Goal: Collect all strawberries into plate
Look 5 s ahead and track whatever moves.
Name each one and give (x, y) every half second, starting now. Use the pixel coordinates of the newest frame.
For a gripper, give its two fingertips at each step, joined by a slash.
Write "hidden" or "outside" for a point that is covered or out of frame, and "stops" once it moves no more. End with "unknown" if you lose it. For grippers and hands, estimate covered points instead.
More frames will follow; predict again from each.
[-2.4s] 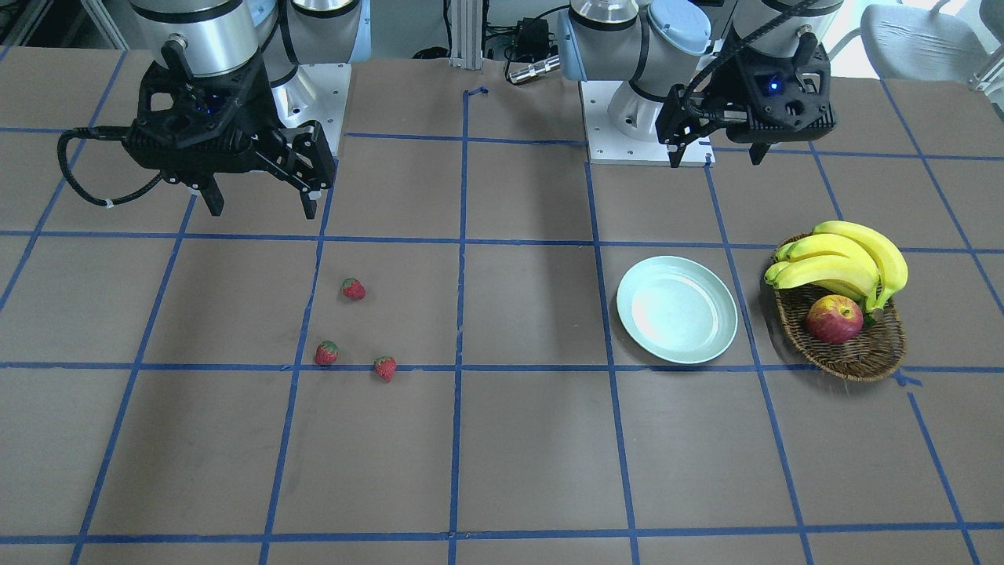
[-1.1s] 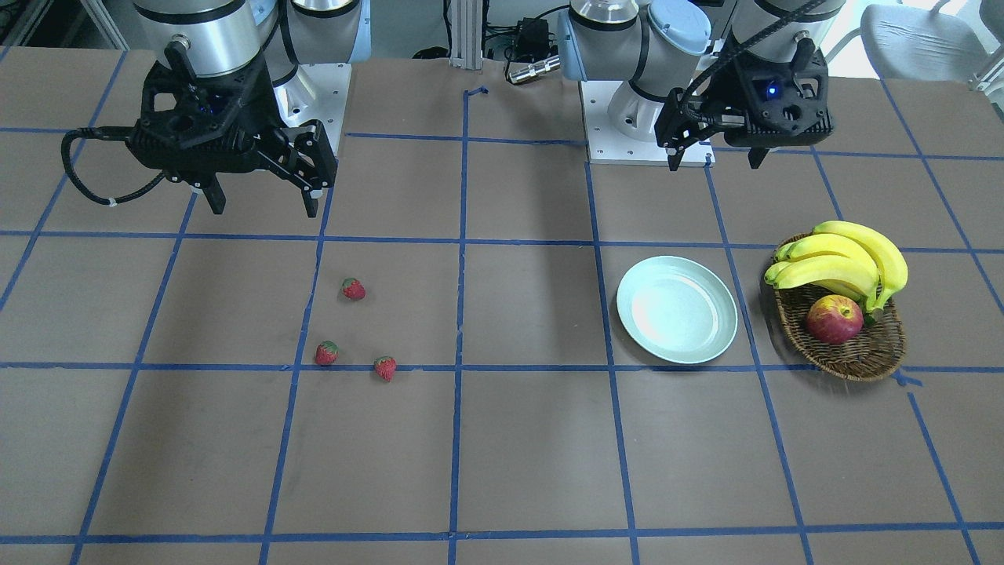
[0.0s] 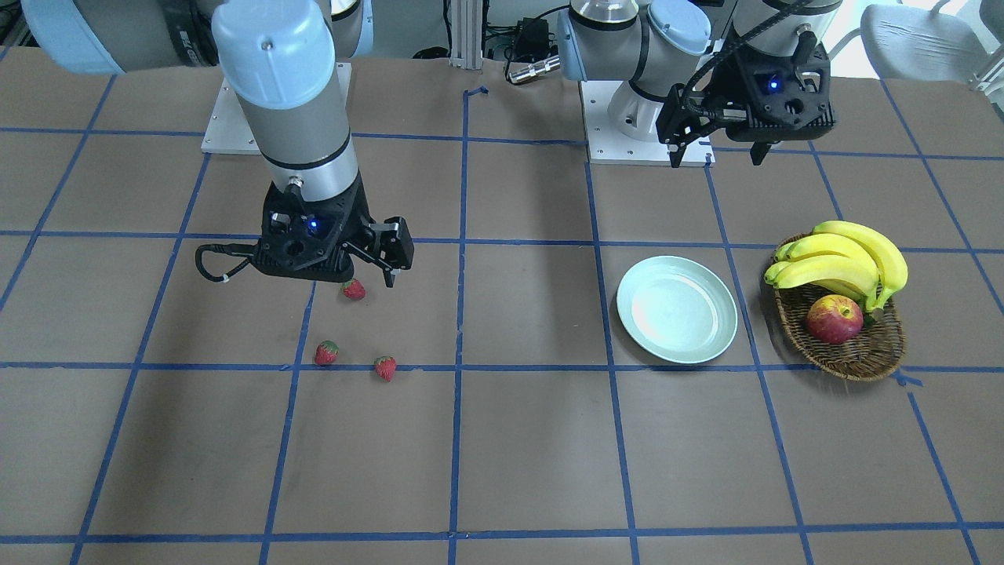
red strawberry: (384, 367) (384, 367) (384, 367) (384, 367) (384, 367) (401, 360) (424, 350) hidden hidden (508, 301) (508, 301)
robot's right gripper: (388, 281)/(317, 274) (406, 328)/(344, 323) (409, 358)/(352, 351) (412, 367)/(360, 359) (410, 365)/(365, 358) (398, 366)/(378, 363) (436, 347)/(417, 344) (505, 306)/(487, 304) (520, 297)/(499, 295) (510, 292)/(457, 285) (414, 294)/(360, 282)

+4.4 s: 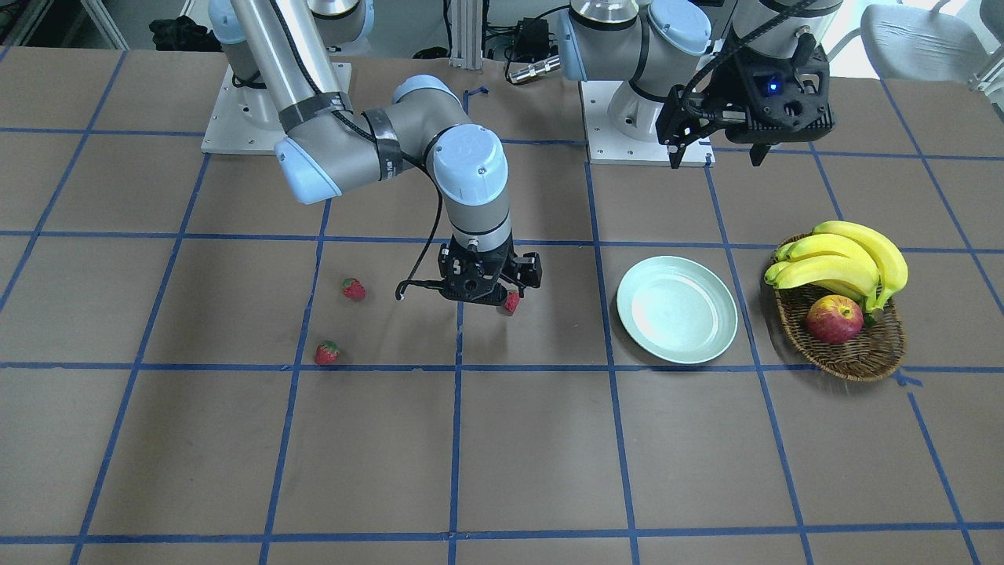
red strawberry: (353, 289) hidden hidden hidden (367, 293) (418, 300) (470, 309) (475, 318) stops
robot's right gripper: (515, 292)/(468, 286) (425, 293)/(370, 282) (391, 294)/(340, 284) (387, 292)/(342, 283) (375, 294)/(354, 291) (423, 297)/(402, 293) (488, 316)/(467, 312) (503, 326)/(471, 319) (442, 337)/(386, 326) (355, 346)/(299, 339) (348, 355)/(302, 349)

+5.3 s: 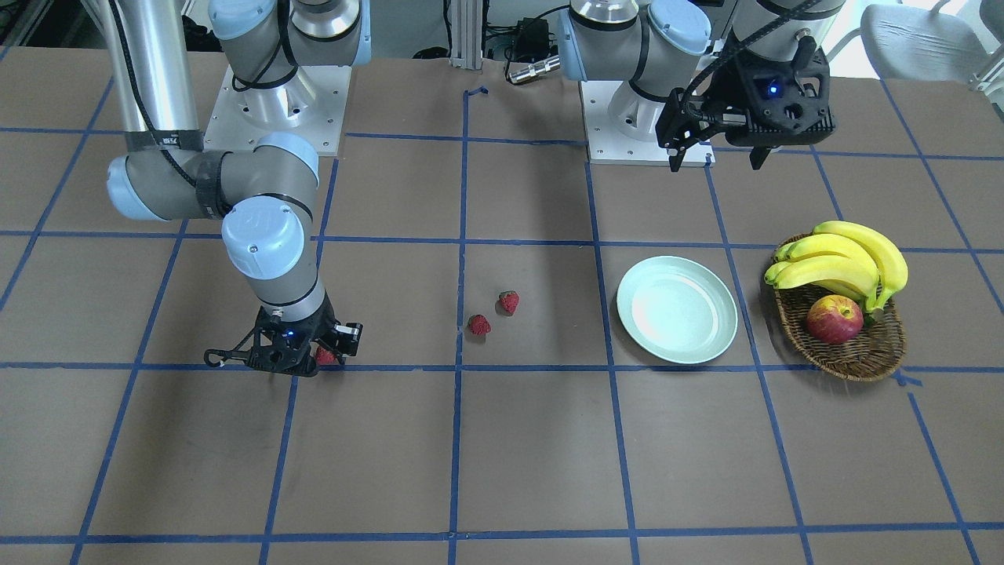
red strawberry: (326, 353) (382, 341) (438, 328) (472, 332) (507, 336) (537, 339) stops
robot's left gripper: (750, 165)/(676, 168) (750, 166)/(677, 170) (751, 171)/(678, 174) (753, 172)/(679, 176) (753, 172)/(679, 176) (753, 172)/(679, 176) (753, 172)/(679, 176) (752, 174)/(678, 177) (743, 190)/(672, 195) (717, 250)/(653, 259) (669, 322)/(611, 327)
robot's right gripper: (344, 358)/(309, 354) (346, 358)/(327, 355) (447, 334)/(428, 331) (513, 313)/(495, 312) (520, 318)/(499, 316) (533, 312)/(480, 308) (490, 285)/(430, 280) (380, 251)/(305, 245) (303, 209)/(216, 212) stops

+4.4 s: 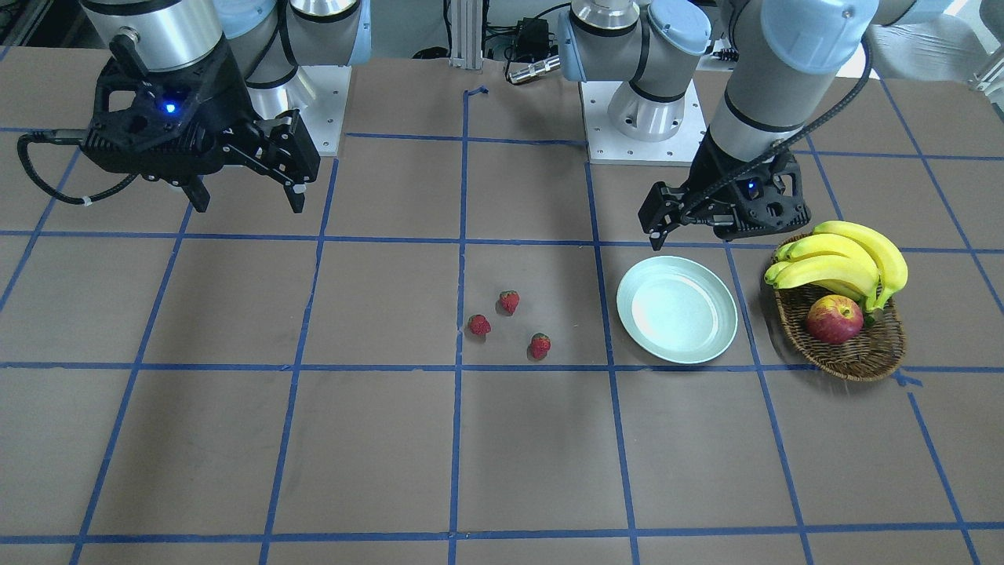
red strawberry: (540, 345) (540, 345) (540, 345) (540, 346) (541, 347) (542, 348) (570, 353) (619, 361) (656, 341) (685, 320) (688, 335)
robot's left gripper: (721, 240)/(657, 249) (675, 317)/(617, 322) (628, 341)/(575, 348) (592, 349)/(541, 356) (569, 348)/(525, 353) (555, 340)/(526, 343) (551, 351)/(534, 353) (607, 358)/(589, 362) (689, 319)/(673, 324) (707, 298)/(674, 308) (683, 309)/(632, 320)

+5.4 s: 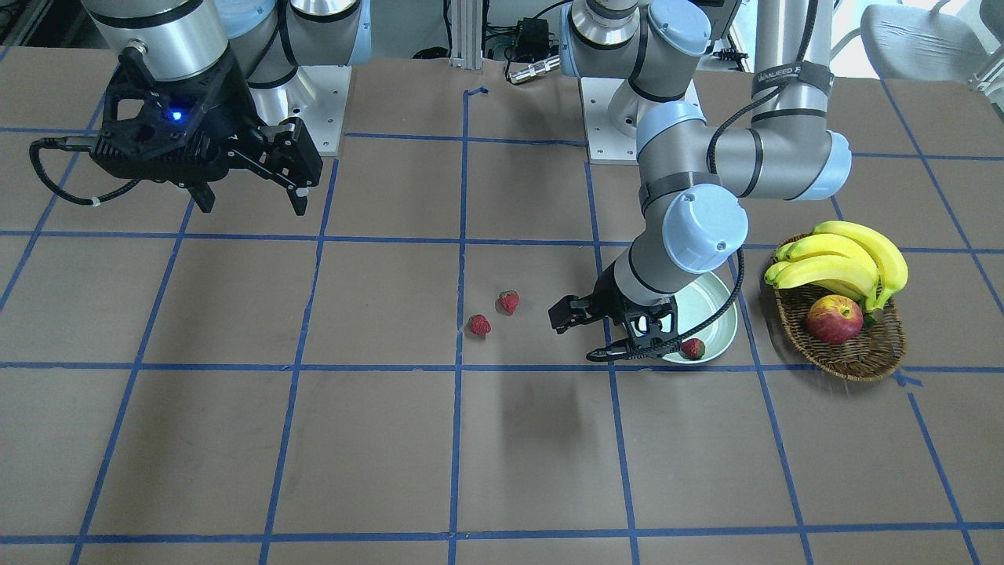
red strawberry: (508, 301) hidden hidden hidden hidden hidden (497, 295) (497, 295) (497, 295) (503, 296) (535, 307)
robot's left gripper: (611, 319)/(559, 327) (558, 310)/(510, 319) (535, 307)/(501, 313) (523, 305)/(502, 309) (520, 311)/(509, 312) (542, 328)/(541, 328) (529, 299)/(499, 308) (517, 286)/(478, 297) (513, 282)/(483, 291) (505, 286)/(490, 291) (524, 296)/(509, 301)

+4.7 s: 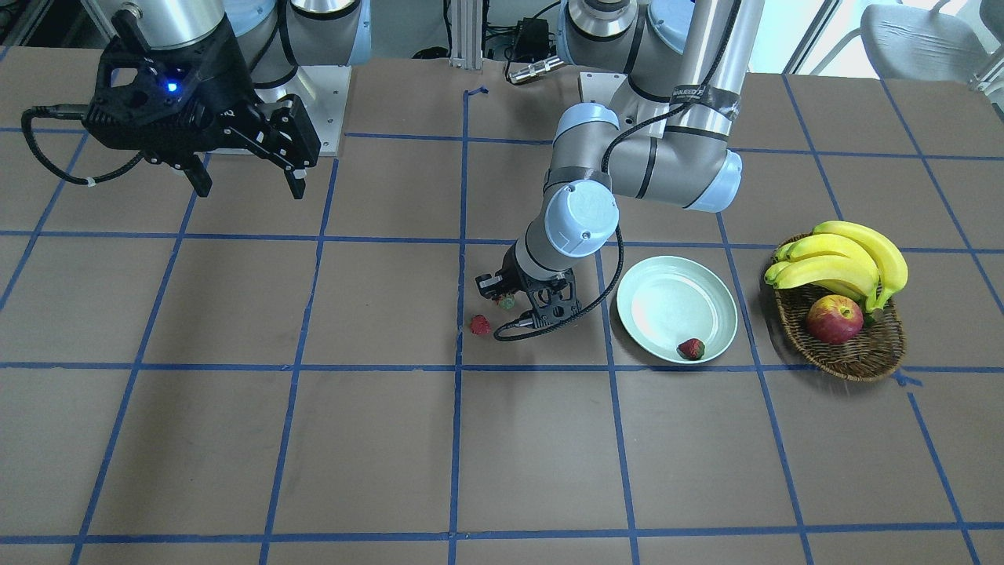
red strawberry: (505, 297) (557, 314) (648, 307) (704, 300) hidden (687, 300) stops
robot's left gripper: (508, 289)/(493, 294) (555, 307)/(539, 312) (674, 305)/(659, 312) (713, 285)/(683, 300) (688, 301)/(640, 320) (585, 315)/(535, 331) (519, 330)/(472, 348) (505, 331)/(459, 351) (502, 328)/(456, 347) (501, 328)/(456, 349) (504, 319)/(461, 340)

